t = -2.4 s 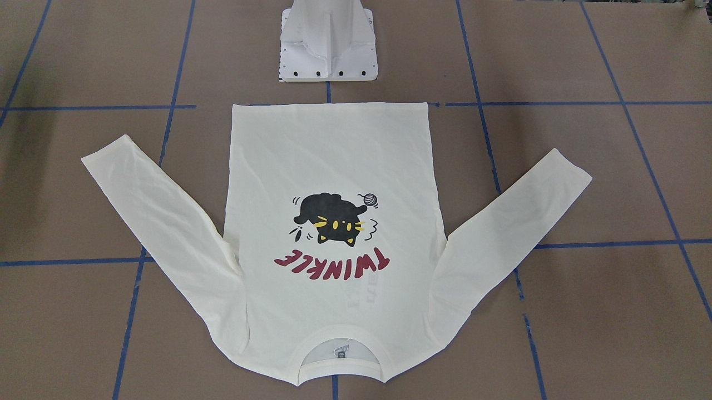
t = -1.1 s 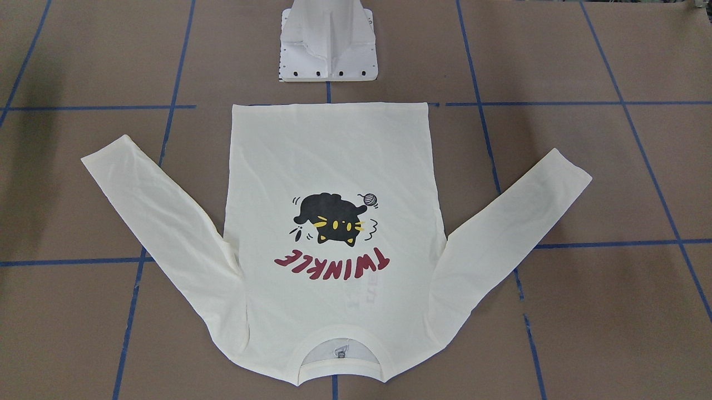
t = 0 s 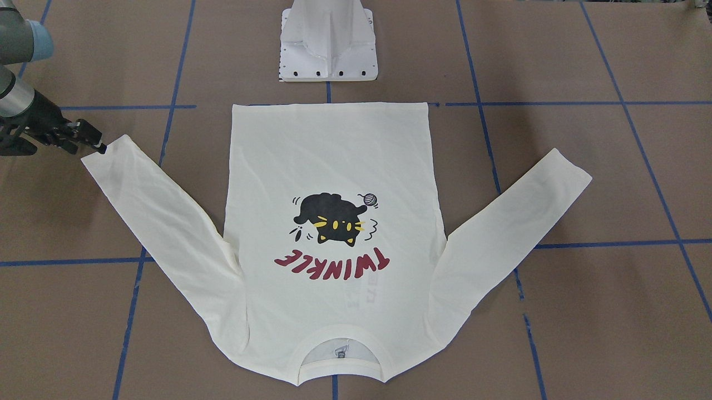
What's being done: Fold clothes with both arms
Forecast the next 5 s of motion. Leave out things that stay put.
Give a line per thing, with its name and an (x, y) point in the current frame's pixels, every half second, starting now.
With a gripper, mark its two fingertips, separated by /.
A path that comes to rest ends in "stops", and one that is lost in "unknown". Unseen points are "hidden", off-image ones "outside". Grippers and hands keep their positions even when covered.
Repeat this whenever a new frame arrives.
white long-sleeved shirt: (335, 243) (335, 243) (335, 243) (335, 243) (340, 245) (347, 247) (354, 249) (357, 248) stops
robot's left gripper: outside outside outside outside outside/(711, 141) outside/(711, 140) outside/(711, 140) outside/(711, 140) outside/(711, 140) outside/(710, 141) outside/(704, 142)
robot's right gripper: (105, 151)/(76, 151) (95, 158)/(76, 157) (93, 158)/(80, 157) (94, 161)/(94, 161) (123, 156)/(123, 156) (214, 176)/(214, 176) (328, 243)/(328, 242) (393, 268)/(392, 268) (429, 253)/(428, 253) (438, 254)/(437, 254) (452, 253)/(439, 249)

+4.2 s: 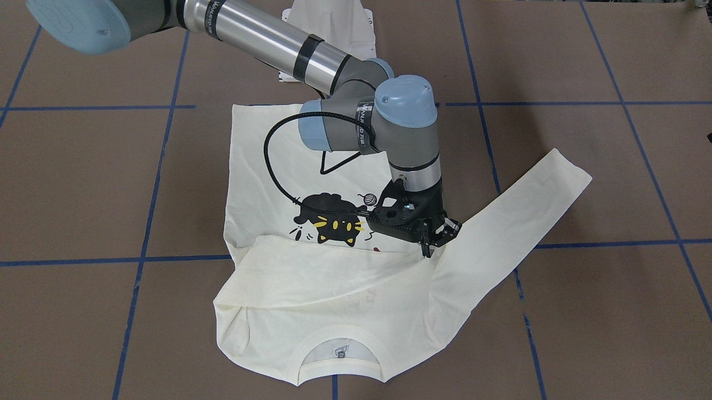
robot's left gripper: outside/(710, 141) outside/(710, 141) outside/(689, 146) (628, 173)/(601, 169) (609, 178)/(585, 177) (599, 178)/(579, 178) (592, 178)/(580, 178) (591, 178)/(580, 178) (592, 178)/(579, 178) (590, 178)/(580, 178) (584, 178)/(584, 178)
robot's right gripper: (430, 255)/(429, 255) (441, 255)/(438, 254) (464, 248)/(438, 240) (426, 227)/(386, 217) (333, 212)/(297, 204) (317, 208)/(282, 201) (292, 208)/(257, 200) stops

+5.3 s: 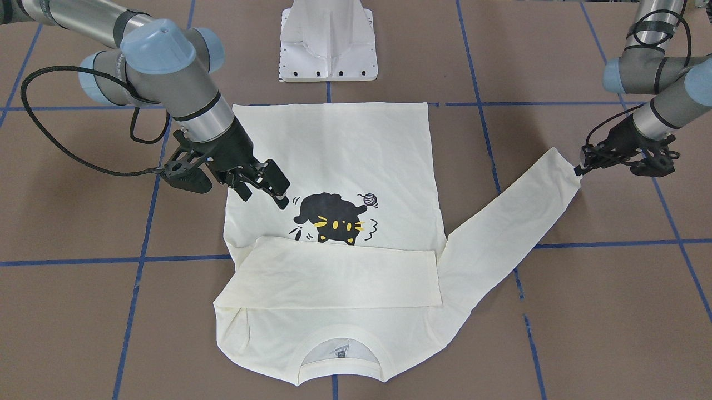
white long-sleeved shirt: (359, 246) (351, 246) (345, 245) (339, 244) stops
robot's left gripper: (575, 174)/(575, 174) (510, 171)/(509, 170) (371, 196)/(371, 196) (258, 219)/(258, 219) (234, 226)/(233, 226) (235, 222)/(214, 223) (300, 178)/(271, 175) (339, 163)/(312, 157) stops
robot's right gripper: (283, 207)/(249, 199) (211, 198)/(177, 193) (111, 179)/(76, 177) (83, 173)/(48, 170) (81, 172)/(46, 170) (106, 168)/(72, 164) (183, 145)/(153, 137) (243, 112)/(220, 104) (247, 109)/(229, 101) (244, 113)/(228, 107) (240, 114)/(232, 111)

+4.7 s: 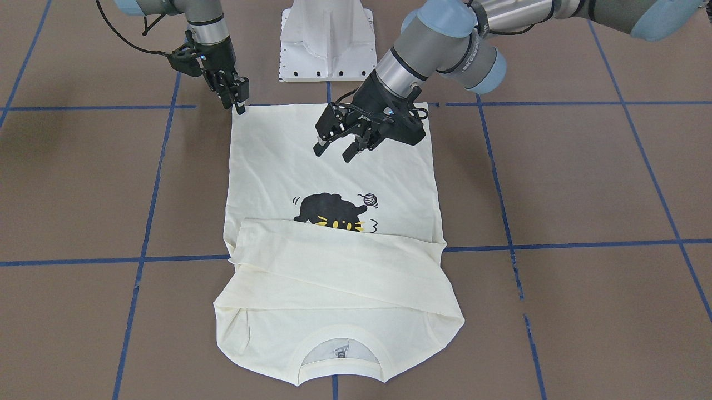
robot's left gripper: (343, 161)/(316, 154) (343, 161)/(316, 154) (354, 161)/(328, 155) (390, 133)/(365, 135) (418, 110)/(397, 115) (436, 108)/(418, 114) (434, 108)/(419, 113) (433, 106)/(419, 111) (431, 105)/(419, 109) (430, 106)/(420, 110) (419, 99)/(419, 99)

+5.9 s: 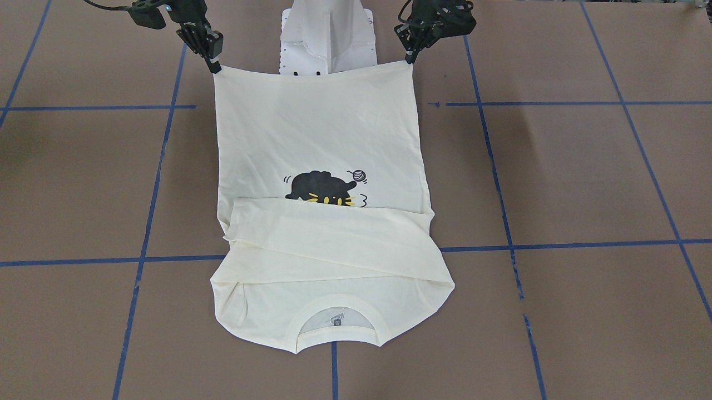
white long-sleeved shirt: (327, 209) (326, 215) (330, 233) (333, 251) (334, 260) (334, 264) stops
robot's left gripper: (408, 65)/(408, 65) (423, 96)/(423, 96) (439, 149)/(438, 149) (454, 225)/(453, 225) (465, 276)/(465, 276) (464, 295)/(462, 296) (470, 304)/(459, 306) (470, 287)/(458, 289) (472, 282)/(460, 285) (477, 280)/(464, 282) (479, 279)/(466, 281)
robot's right gripper: (218, 73)/(217, 73) (205, 98)/(204, 98) (207, 161)/(206, 161) (202, 239)/(201, 239) (203, 297)/(202, 297) (208, 313)/(207, 313) (215, 312)/(209, 308) (229, 249)/(213, 240) (231, 211)/(212, 201) (233, 208)/(217, 200) (225, 201)/(224, 200)

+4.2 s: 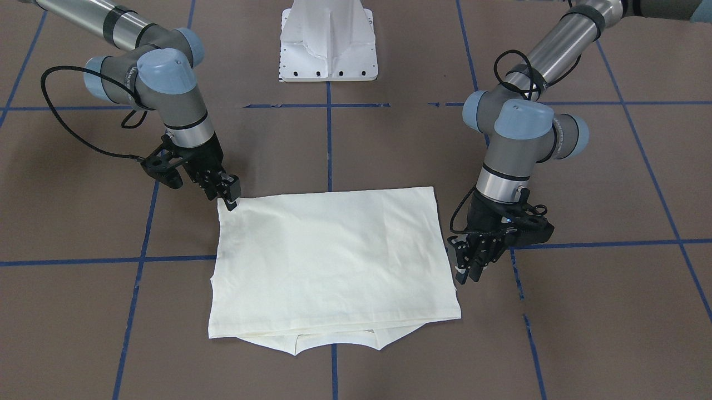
white long-sleeved shirt: (334, 267) (334, 267) (325, 254) (299, 213) (272, 173) (267, 166) (267, 166) (267, 166) (273, 169) (281, 174) (298, 199)
robot's left gripper: (473, 281)/(460, 283) (478, 279)/(466, 282) (479, 278)/(466, 281) (465, 269)/(452, 271) (425, 220)/(411, 219) (388, 180)/(373, 181) (388, 174)/(373, 177) (388, 172)/(374, 174) (384, 174)/(381, 175) (396, 190)/(395, 191) (402, 251)/(401, 251)
robot's right gripper: (233, 209)/(214, 199) (231, 207)/(222, 202) (219, 184)/(219, 184) (223, 87)/(222, 87) (244, 48)/(230, 44) (239, 74)/(213, 66) (222, 107)/(197, 98) (226, 112)/(201, 102) (226, 113)/(201, 103) (226, 117)/(201, 107) (234, 117)/(209, 107)

